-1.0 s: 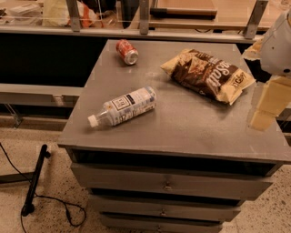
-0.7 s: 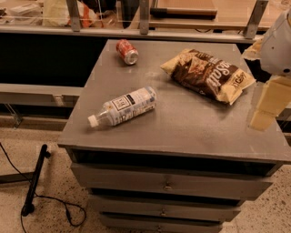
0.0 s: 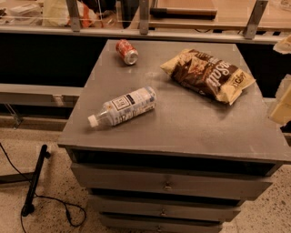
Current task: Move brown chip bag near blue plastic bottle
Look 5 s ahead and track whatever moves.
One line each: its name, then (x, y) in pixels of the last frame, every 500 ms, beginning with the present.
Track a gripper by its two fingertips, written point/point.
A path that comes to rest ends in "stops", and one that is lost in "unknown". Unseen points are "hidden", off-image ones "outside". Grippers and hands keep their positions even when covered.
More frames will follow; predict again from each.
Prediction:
brown chip bag: (208, 75) (208, 75) (208, 75) (208, 75) (208, 75) (208, 75) (208, 75) (208, 75) (208, 75) (202, 74) (197, 74)
robot gripper: (274, 122)/(274, 48) (287, 120)/(289, 52) outside outside outside outside (282, 98)/(289, 73) (260, 101)/(285, 74) (243, 100)/(267, 71) (229, 99)/(249, 70) (215, 98)/(231, 70)

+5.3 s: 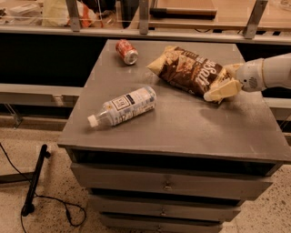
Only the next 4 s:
brown chip bag: (193, 73) (189, 71) (185, 67) (178, 72) (172, 82) (171, 87) (168, 91) (172, 100) (173, 103)
clear plastic bottle with blue label: (125, 107) (125, 107) (125, 107) (124, 109) (121, 116) (121, 119) (118, 120) stops
robot gripper: (205, 97)/(220, 70) (204, 92)/(214, 75) (205, 81)/(214, 69) (204, 77)/(210, 65) (201, 83)/(206, 71) (199, 88)/(205, 76) (196, 93)/(204, 80) (201, 99)/(213, 72) (209, 98)/(230, 61)

